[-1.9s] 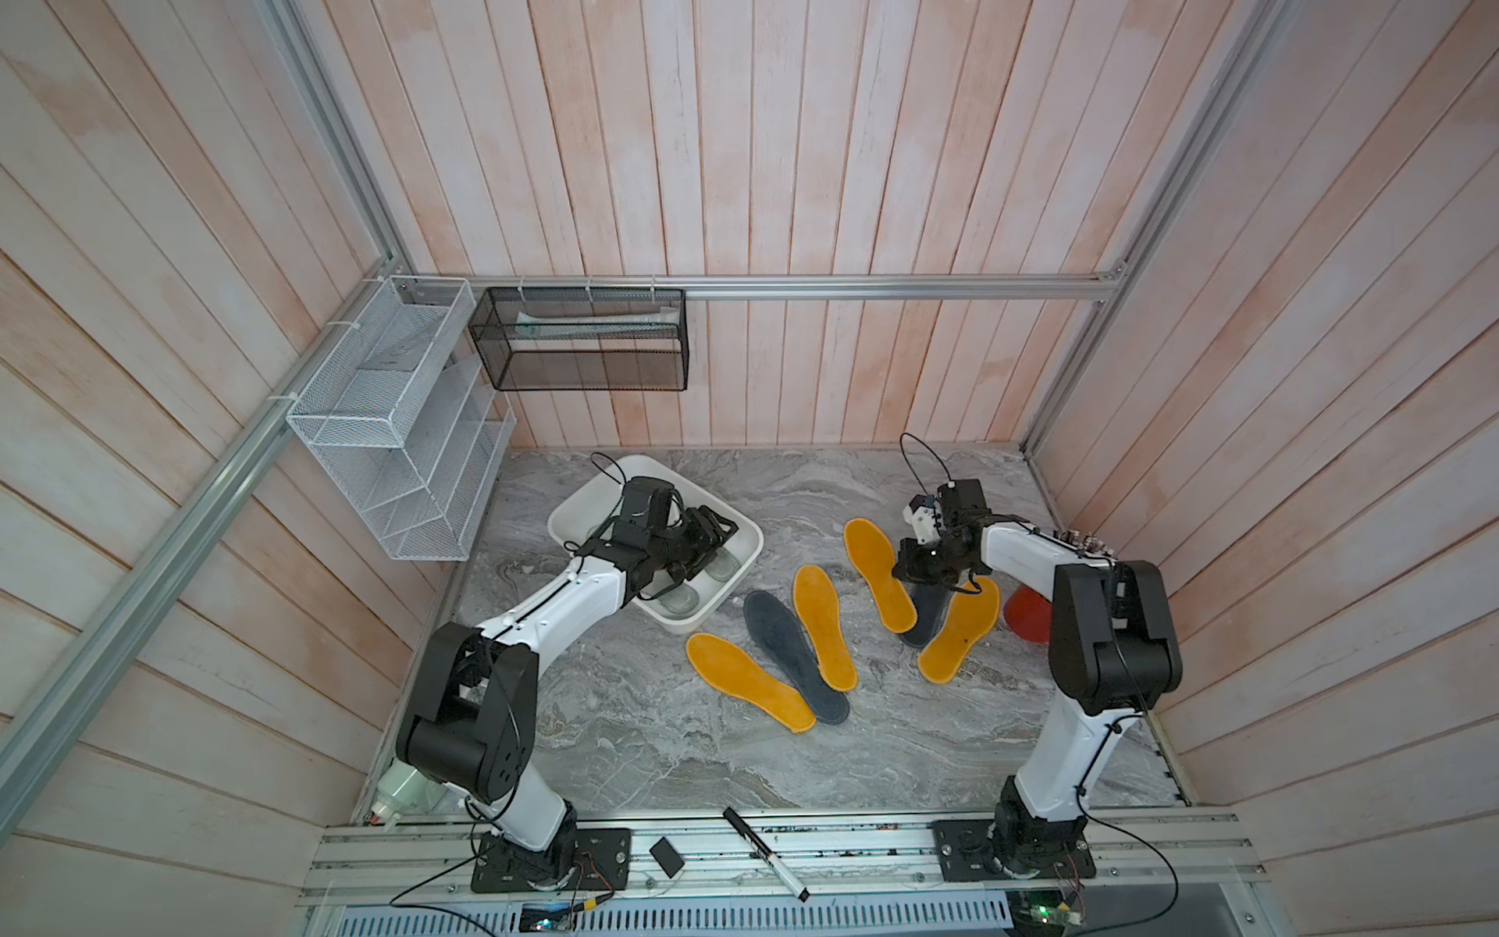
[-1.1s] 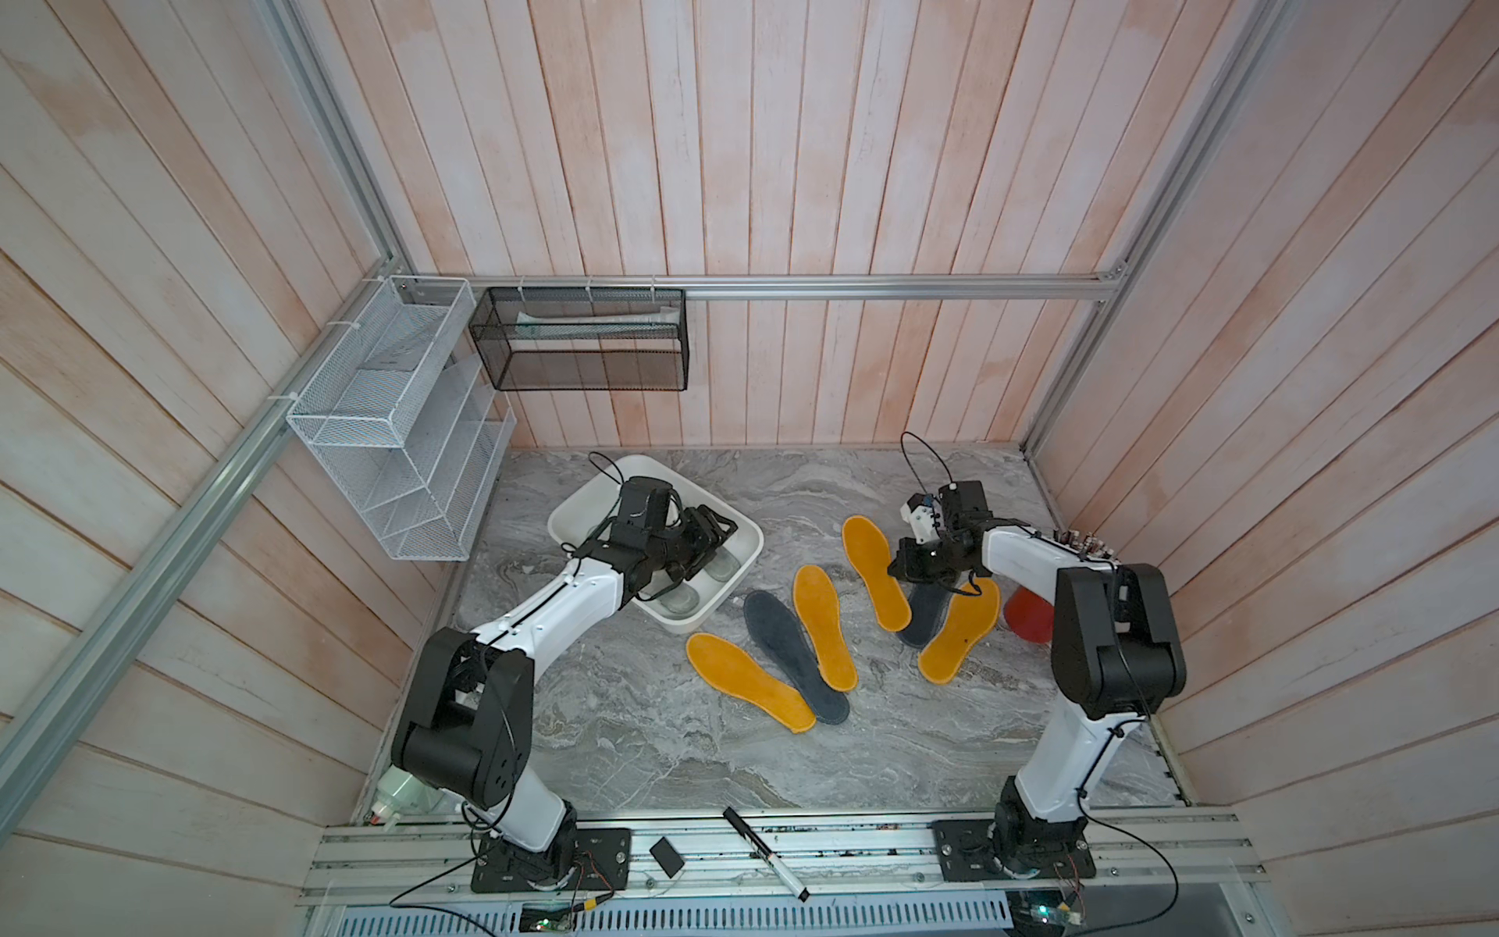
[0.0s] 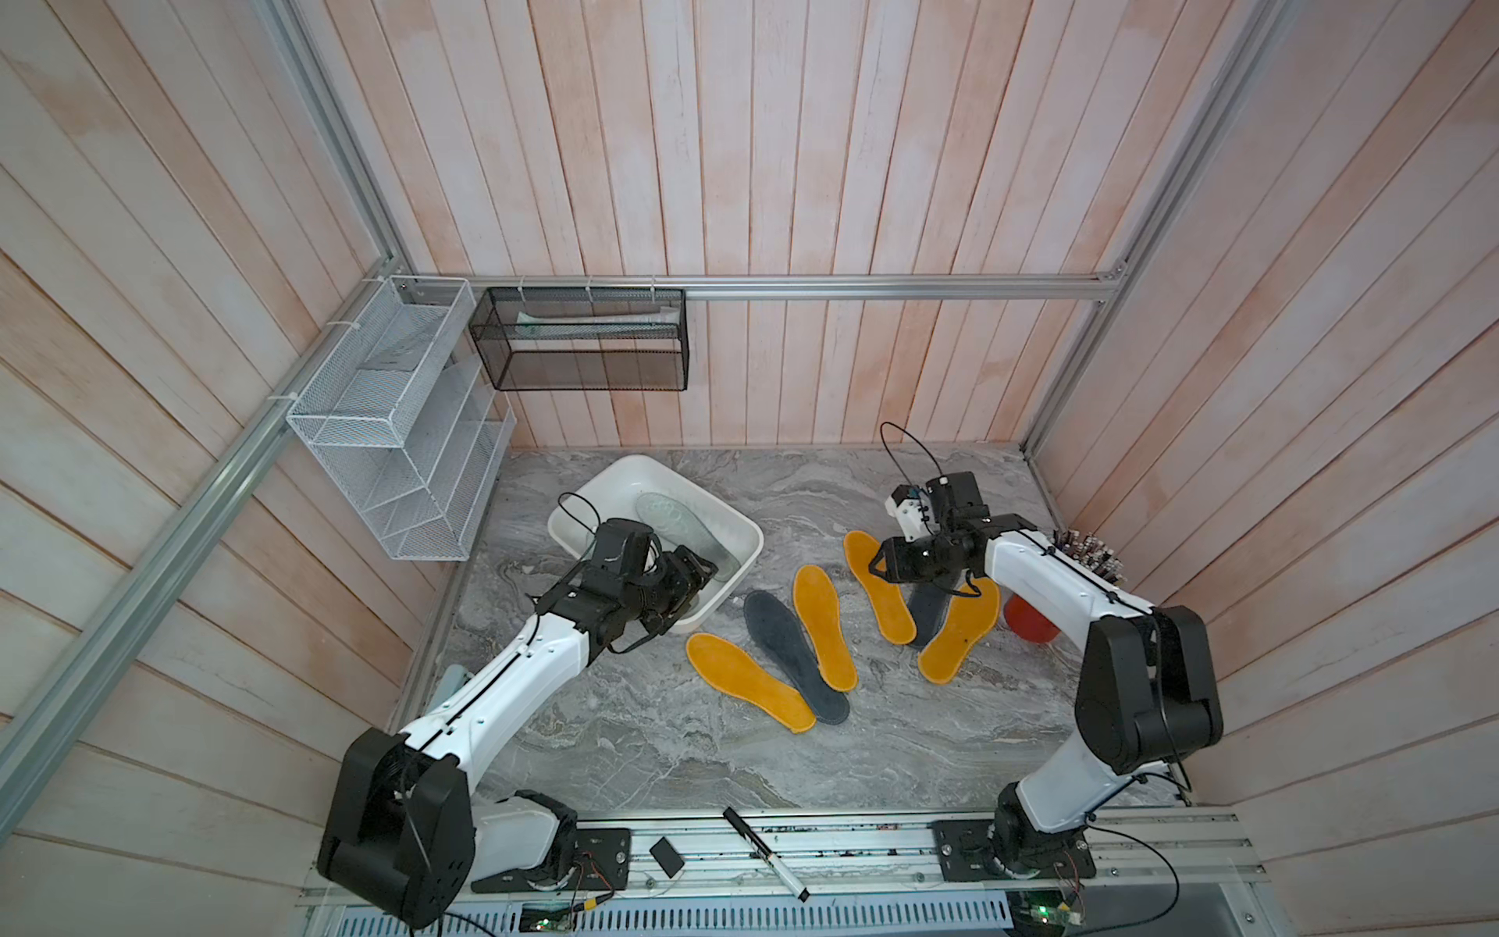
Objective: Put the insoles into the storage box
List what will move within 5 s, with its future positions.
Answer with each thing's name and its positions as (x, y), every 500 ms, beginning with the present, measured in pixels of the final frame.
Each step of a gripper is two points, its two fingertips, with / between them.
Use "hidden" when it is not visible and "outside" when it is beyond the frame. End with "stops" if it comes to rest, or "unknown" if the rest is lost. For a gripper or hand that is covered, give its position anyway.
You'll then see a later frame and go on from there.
yellow insole: (747, 679) (747, 679) (747, 679) (747, 679) (747, 679) (752, 682) (740, 700) (735, 705) (730, 718) (719, 718) (714, 685)
robot's left gripper: (690, 602)/(716, 569) (716, 690)/(751, 651) (728, 728)/(760, 683) (741, 721)/(769, 676) (748, 732)/(773, 693) (749, 733)/(772, 701) (742, 729)/(756, 712) (741, 727)/(747, 720) (744, 737)/(744, 737) (732, 733)/(732, 733) (726, 711)/(726, 710)
robot's right gripper: (871, 569)/(889, 568) (816, 622)/(832, 617) (820, 629)/(836, 626) (824, 626)/(840, 623) (833, 623)/(849, 620) (837, 624)/(852, 622) (840, 622)/(855, 621) (843, 621)/(858, 620) (846, 621)/(861, 620) (851, 618)/(866, 618) (852, 605)/(867, 606)

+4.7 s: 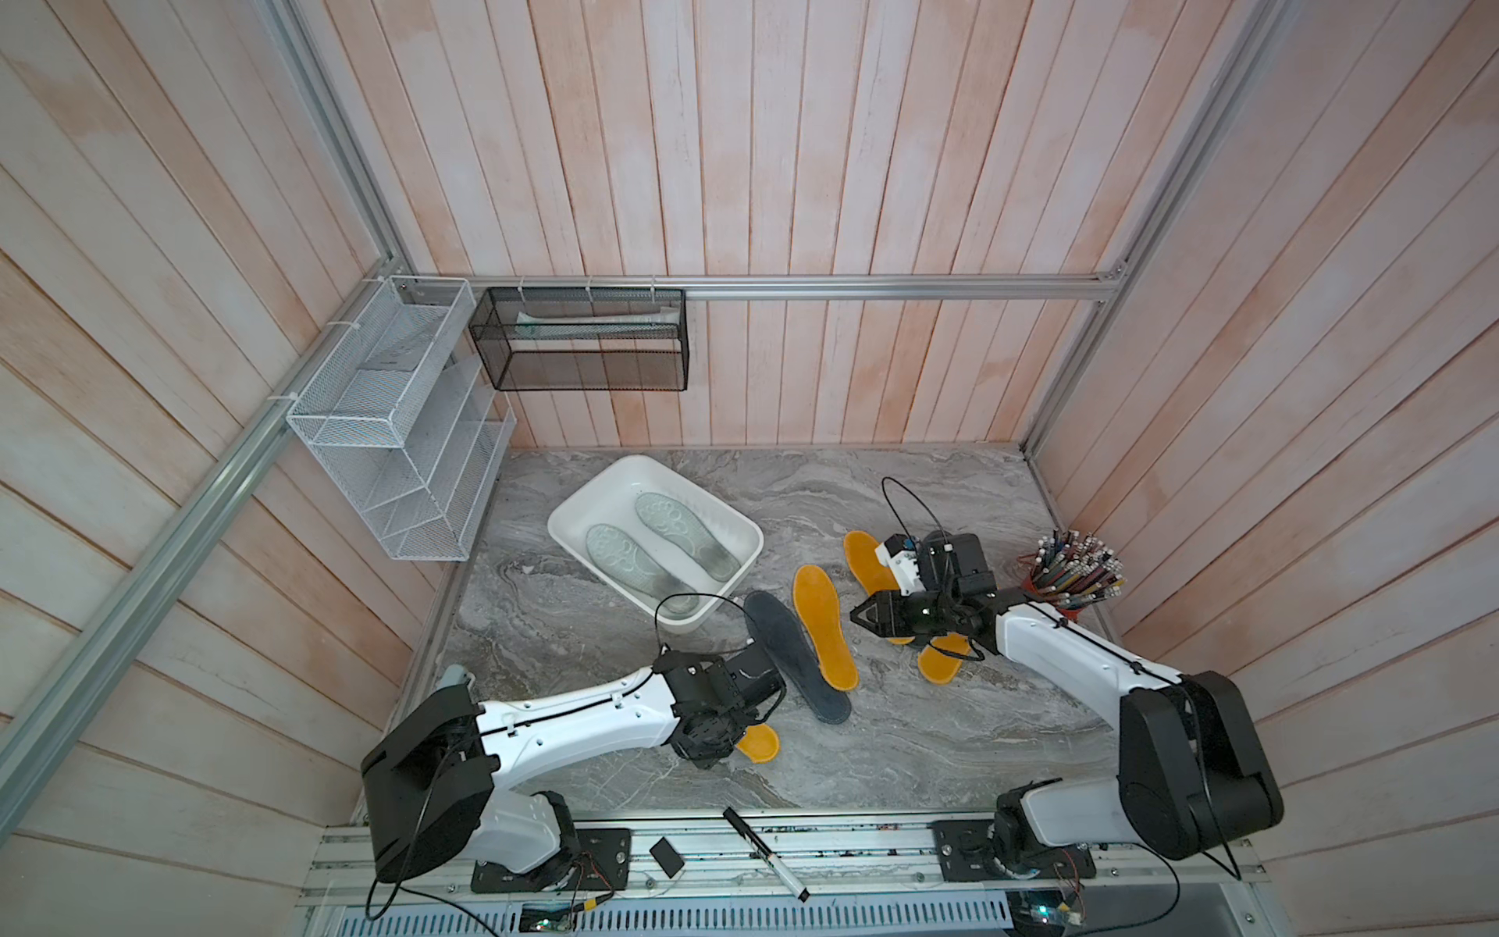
yellow insole: (714, 717) (704, 655) (654, 568) (632, 529) (644, 541) (646, 545) (644, 548) (643, 559) (642, 572) stops
robot's left gripper: (727, 733)/(727, 733) (723, 679)/(723, 679) (655, 580)/(655, 579) (653, 547)/(654, 547) (649, 552)/(649, 552) (652, 565)/(652, 565) (648, 559)/(649, 558) (649, 568)/(649, 568) (650, 584)/(651, 584) stops
robot's right gripper: (853, 615)/(868, 615) (850, 594)/(864, 594) (849, 575)/(864, 576) (850, 561)/(865, 563) (848, 551)/(862, 553) stops

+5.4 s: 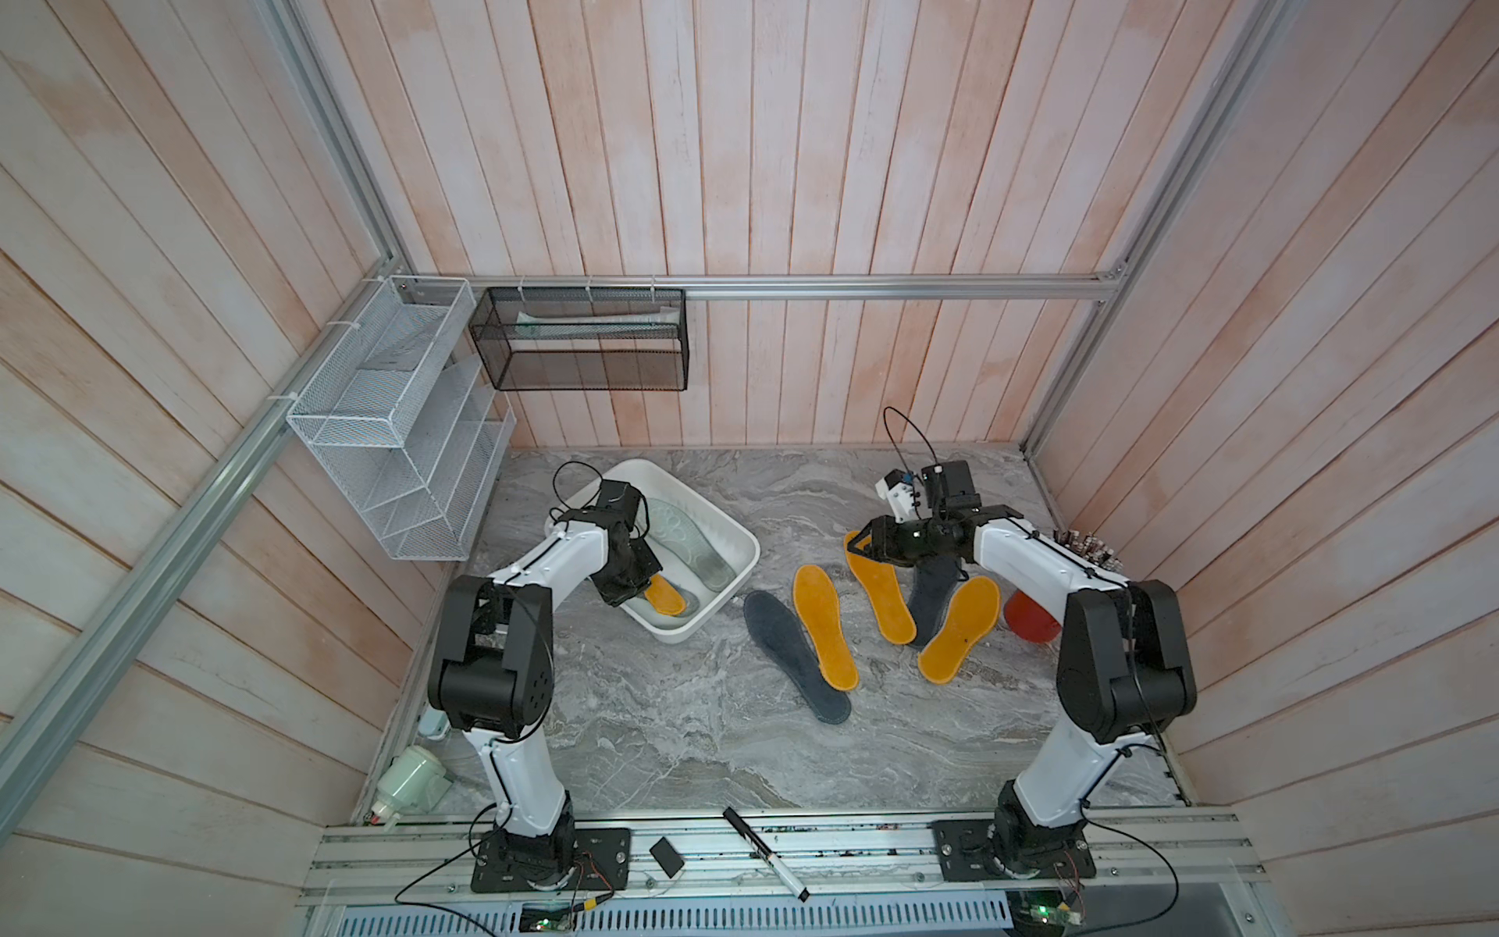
yellow insole: (881, 586) (881, 586) (881, 586) (881, 586) (879, 585) (874, 584) (870, 583) (860, 558) (850, 503) (821, 489) (786, 485)
robot's left gripper: (644, 589)/(644, 588) (638, 594)/(645, 589) (632, 572)/(642, 564) (627, 564)/(644, 551) (633, 555)/(654, 537) (640, 555)/(663, 534) (642, 555)/(665, 535) (648, 553)/(669, 532) (671, 520)/(690, 500) (730, 501)/(747, 486) (741, 494)/(756, 480)
robot's right gripper: (850, 547)/(865, 550) (850, 548)/(865, 552) (855, 549)/(873, 553) (887, 570)/(908, 574) (888, 578)/(907, 581) (880, 590)/(893, 591) (884, 589)/(885, 589) (878, 572)/(878, 572) (870, 508)/(870, 508) (816, 474)/(816, 474) (791, 484)/(791, 484)

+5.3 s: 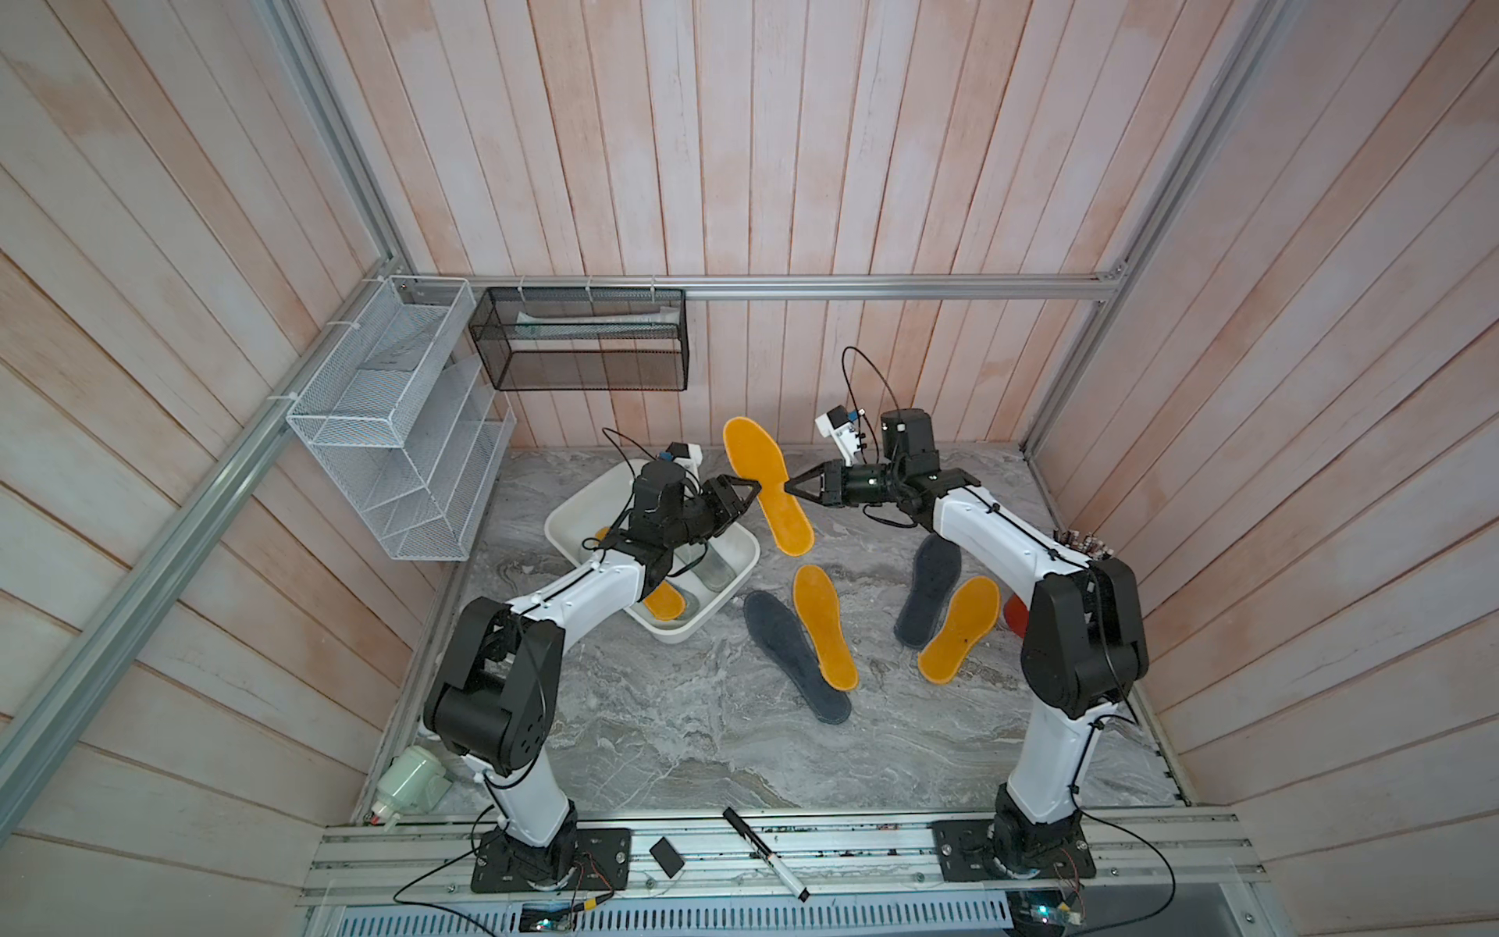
yellow insole: (768, 483) (761, 485) (759, 490) (752, 488) (700, 511) (683, 517) (677, 526) (679, 531) stops
robot's left gripper: (745, 499)/(760, 486) (750, 493)/(760, 483) (756, 489)/(760, 485) (758, 485)/(758, 485) (698, 508)/(698, 507) (668, 511)/(668, 510) (674, 520)/(674, 520) (676, 527)/(676, 527) stops

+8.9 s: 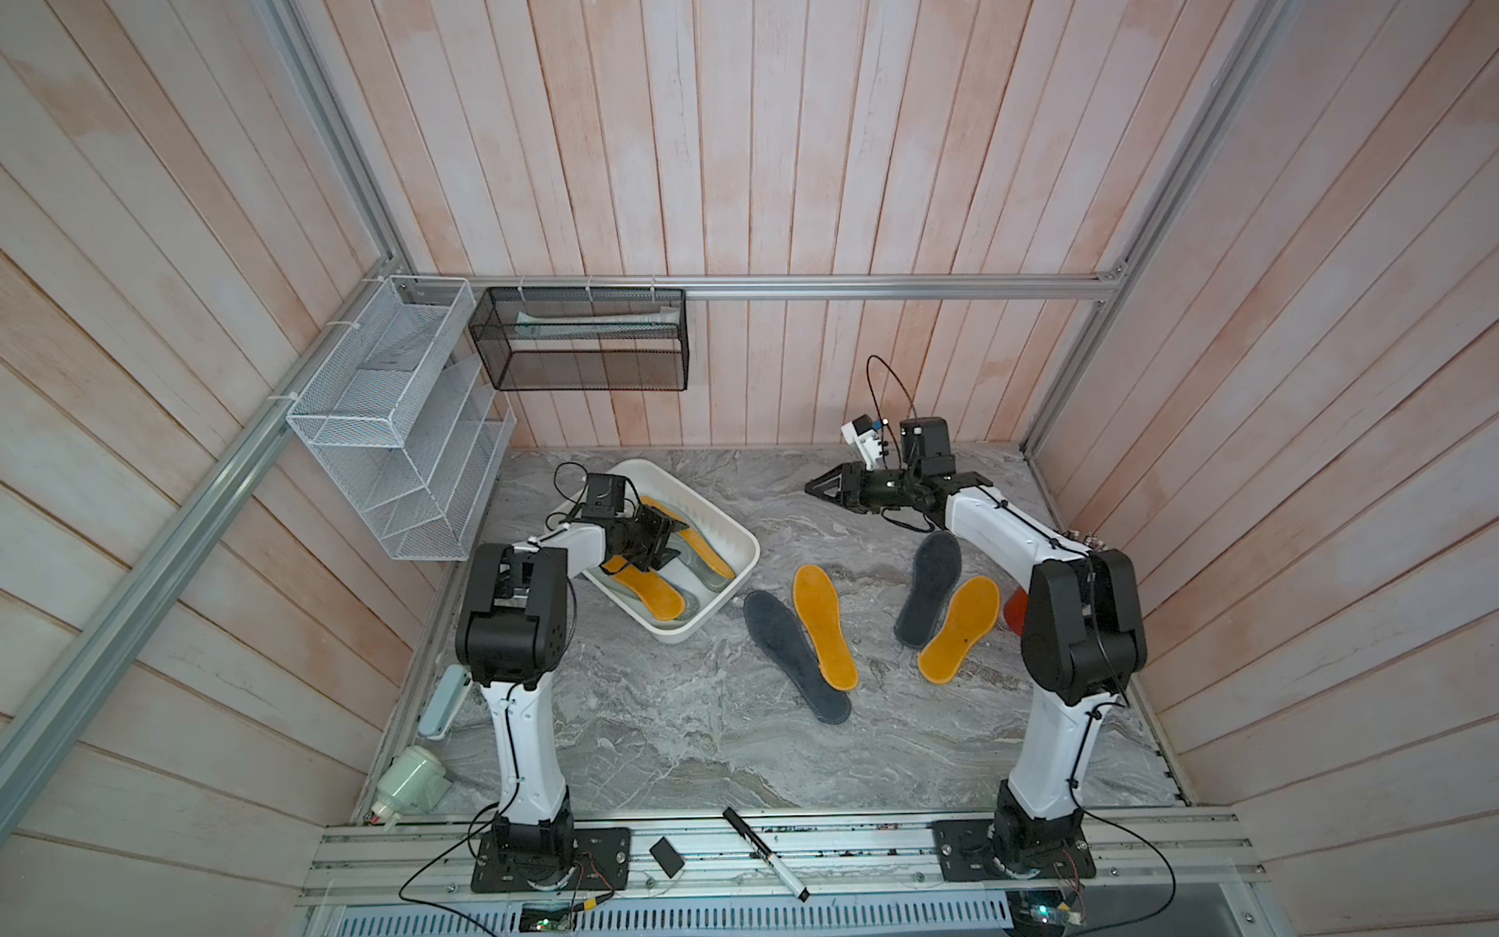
robot's left gripper: (679, 550)/(688, 526) (677, 554)/(686, 527) (676, 554)/(686, 527) (675, 548)/(685, 520) (675, 543)/(685, 515) (674, 545)/(685, 517) (676, 550)/(688, 522) (668, 523)/(682, 494) (679, 541)/(695, 505) (696, 537)/(713, 503) (695, 552)/(713, 516)
robot's right gripper: (806, 488)/(815, 492) (806, 488)/(815, 493) (805, 491)/(815, 497) (805, 493)/(814, 498) (804, 499)/(814, 504) (804, 508)/(815, 513) (804, 509)/(814, 514) (810, 513)/(821, 518) (824, 562)/(843, 564) (827, 609)/(848, 609) (824, 621)/(846, 620)

